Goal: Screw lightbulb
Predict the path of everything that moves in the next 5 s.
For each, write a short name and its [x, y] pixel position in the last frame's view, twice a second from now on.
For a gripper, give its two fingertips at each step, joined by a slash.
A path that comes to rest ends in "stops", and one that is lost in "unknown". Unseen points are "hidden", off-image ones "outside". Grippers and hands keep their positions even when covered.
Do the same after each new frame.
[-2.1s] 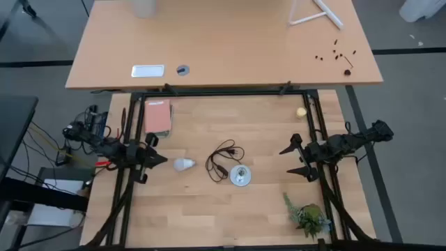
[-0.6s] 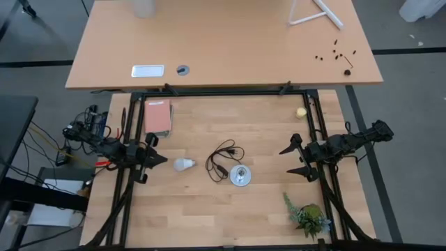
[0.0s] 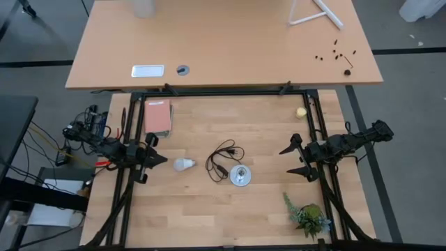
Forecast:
robot's left gripper: [167, 159]/[166, 160] [167, 159]/[166, 160] [166, 158]/[166, 159] [167, 156]/[167, 157] [168, 153]/[168, 153] [174, 146]/[174, 150] [183, 141]/[185, 148] [179, 144]/[182, 151] [177, 155]/[181, 163] [176, 157]/[180, 165] [175, 160]/[179, 169]
robot's right gripper: [287, 171]/[279, 154] [287, 171]/[279, 154] [287, 171]/[279, 154] [287, 171]/[279, 153] [290, 168]/[282, 150] [285, 143]/[286, 127] [278, 154]/[276, 137] [257, 164]/[258, 147] [246, 174]/[245, 157] [243, 177]/[241, 162] [236, 181]/[234, 165]

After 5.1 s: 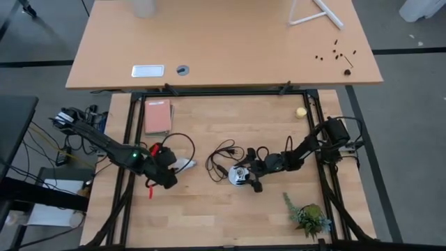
white light bulb: [184, 164] [184, 164] [184, 164] [184, 164] [185, 162] [186, 160] [187, 159] [188, 160] [189, 163] [191, 164] [195, 165]
robot's left gripper: [175, 161]/[178, 169] [172, 168]/[176, 176] [168, 171]/[172, 178] [169, 166]/[172, 173] [171, 160]/[175, 172] [174, 157]/[180, 170] [181, 153]/[186, 167] [186, 153]/[190, 167] [192, 157]/[197, 172] [194, 158]/[198, 169] [201, 160]/[204, 171]

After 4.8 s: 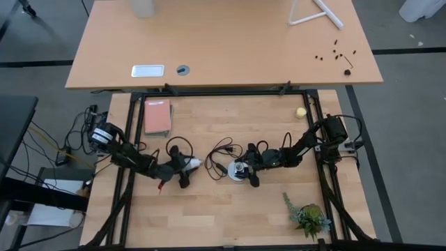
white light bulb: [191, 164] [200, 166] [212, 167] [223, 167] [233, 166] [238, 167] stops
robot's left gripper: [195, 158]/[199, 168] [208, 164]/[210, 175] [215, 158]/[218, 170] [230, 157]/[232, 169] [238, 161]/[238, 173] [242, 159]/[242, 172] [243, 158]/[243, 170] [244, 158]/[243, 170] [245, 159]/[244, 171] [245, 159]/[243, 172] [242, 157]/[241, 173]
robot's right gripper: [235, 173]/[235, 161] [234, 172]/[234, 159] [239, 167]/[239, 153] [244, 164]/[246, 152] [246, 169]/[248, 156] [243, 165]/[245, 152] [243, 165]/[245, 153] [243, 165]/[245, 153] [240, 168]/[242, 155] [243, 165]/[245, 152] [245, 166]/[246, 153]

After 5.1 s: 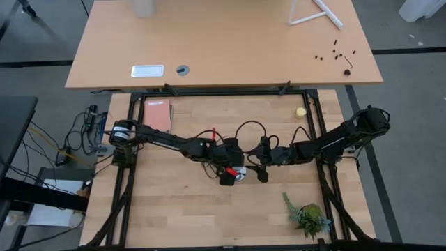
robot's left gripper: [242, 156]/[241, 172] [239, 156]/[237, 172] [239, 156]/[238, 172] [245, 153]/[243, 170] [228, 158]/[227, 175] [215, 164]/[214, 179] [214, 163]/[215, 175] [213, 173]/[213, 184] [208, 173]/[209, 184] [196, 172]/[197, 183] [191, 157]/[192, 168]
robot's right gripper: [245, 166]/[246, 153] [245, 170]/[246, 157] [244, 173]/[245, 160] [245, 172]/[246, 160] [250, 170]/[251, 157] [256, 165]/[258, 153] [255, 164]/[257, 150] [254, 159]/[257, 145] stops

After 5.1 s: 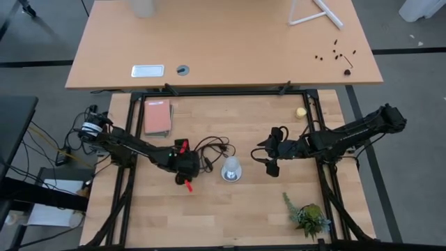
coiled black power cord: [214, 154] [215, 153] [215, 153] [215, 153] [216, 153] [217, 153] [219, 153] [219, 153] [220, 153] stops
robot's left gripper: [192, 153]/[193, 164] [203, 156]/[205, 167] [213, 163]/[216, 174] [222, 167]/[226, 177] [230, 164]/[234, 175] [235, 165]/[238, 174] [236, 164]/[239, 173] [238, 163]/[241, 173] [239, 162]/[243, 172] [241, 163]/[243, 170] [246, 163]/[248, 171]

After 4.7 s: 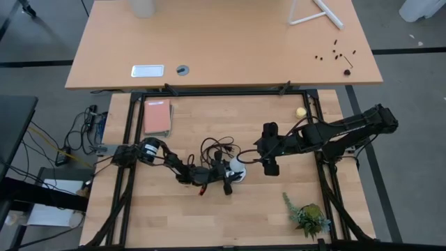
round white lamp socket: [236, 172] [241, 169] [246, 167] [249, 166] [249, 166] [249, 166] [249, 166] [249, 166] hidden [245, 163] [246, 164]
coiled black power cord: [220, 153] [225, 153] [229, 152] [232, 151] [232, 151] [232, 151] [232, 151] [232, 151] [228, 150] [223, 150] [223, 151]
robot's left gripper: [240, 163]/[243, 171] [251, 162]/[253, 170] [255, 157]/[257, 164] [256, 157]/[257, 165] [256, 157]/[258, 165] [256, 158]/[258, 166] [256, 158]/[258, 166] [256, 157]/[258, 165] [252, 155]/[255, 162] [249, 153]/[253, 161] [251, 157]/[255, 164]
robot's right gripper: [254, 160]/[254, 145] [258, 166]/[254, 150] [256, 171]/[250, 152] [254, 169]/[247, 150] [254, 169]/[246, 152] [256, 170]/[246, 155] [254, 167]/[248, 157] [253, 167]/[248, 156] [246, 165]/[246, 154] [242, 162]/[246, 151] [243, 171]/[244, 154]

